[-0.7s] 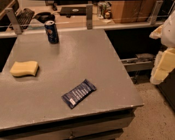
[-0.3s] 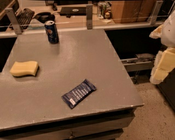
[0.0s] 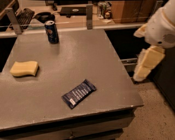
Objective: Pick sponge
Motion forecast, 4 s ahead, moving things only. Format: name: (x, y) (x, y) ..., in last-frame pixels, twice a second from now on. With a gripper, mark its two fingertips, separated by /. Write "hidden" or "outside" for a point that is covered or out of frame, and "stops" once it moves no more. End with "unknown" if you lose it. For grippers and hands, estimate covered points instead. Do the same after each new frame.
yellow sponge: (25, 69) (25, 69) (25, 69) (25, 69) (25, 69) (25, 69) (25, 68) (27, 66) (33, 61)
robot gripper with yellow fingers: (136, 79)/(135, 35) (90, 80)/(91, 39) (55, 83)/(61, 45) (29, 87)/(39, 51) (12, 88)/(26, 55) (12, 87)/(26, 56) (16, 80)/(25, 58) (22, 72)/(26, 59) (29, 67)/(32, 54)

